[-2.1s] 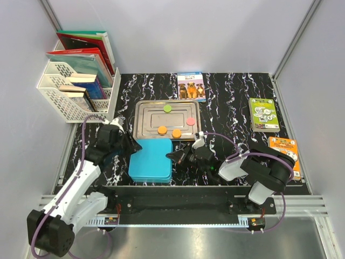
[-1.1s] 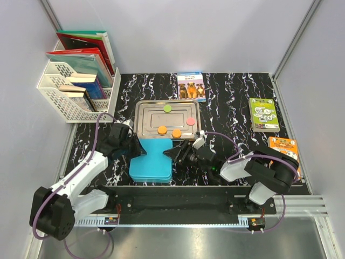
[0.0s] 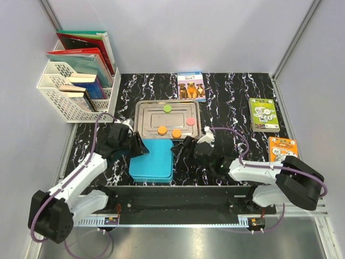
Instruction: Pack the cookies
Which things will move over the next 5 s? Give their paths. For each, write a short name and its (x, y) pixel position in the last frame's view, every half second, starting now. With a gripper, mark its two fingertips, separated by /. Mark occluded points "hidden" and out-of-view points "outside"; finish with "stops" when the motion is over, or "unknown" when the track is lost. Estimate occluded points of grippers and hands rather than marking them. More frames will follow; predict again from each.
robot's left gripper: (143, 153)/(148, 151) (139, 148)/(145, 146) (129, 152)/(136, 149) (129, 158)/(137, 155) (133, 158)/(140, 155) (132, 159)/(140, 155) (123, 152)/(132, 147) (127, 150)/(129, 149) (138, 160)/(138, 160) (147, 172)/(147, 172) (150, 182)/(150, 182)
robot's right gripper: (172, 149)/(184, 153) (172, 150)/(184, 154) (172, 150)/(184, 154) (172, 150)/(184, 154) (172, 150)/(184, 154) (172, 151)/(184, 155) (172, 147)/(185, 150) (174, 110)/(174, 110) (164, 117)/(164, 117) (166, 125)/(166, 125) (164, 130)/(164, 130)

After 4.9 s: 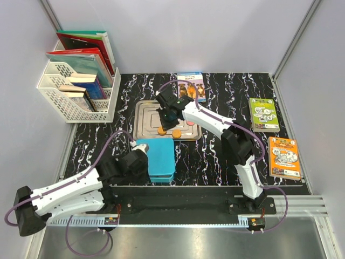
robot's left gripper: (150, 181)/(150, 181) (151, 184)/(151, 184) (152, 183)/(152, 183) (152, 183)/(152, 183) (152, 183)/(152, 183) (152, 183)/(152, 183) (153, 184)/(153, 184) (152, 183)/(152, 183) (150, 183)/(150, 183) (148, 166)/(148, 166) (146, 163)/(146, 163)
robot's right gripper: (165, 130)/(165, 130) (162, 134)/(162, 134) (157, 142)/(157, 142) (158, 139)/(158, 139) (159, 131)/(159, 131) (160, 136)/(160, 136) (159, 139)/(159, 139) (159, 138)/(159, 138) (157, 130)/(157, 130) (163, 129)/(163, 129) (163, 150)/(163, 150)

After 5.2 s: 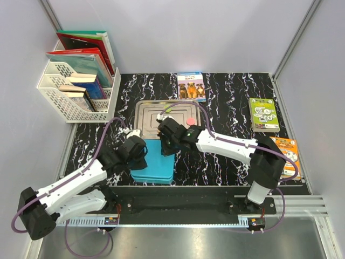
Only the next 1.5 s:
robot's left gripper: (146, 164)/(146, 164) (153, 166)/(153, 166) (155, 166)/(155, 166) (145, 162)/(152, 161)
robot's right gripper: (163, 153)/(163, 153) (157, 160)/(157, 160) (152, 160)/(152, 160) (158, 155)/(158, 155)

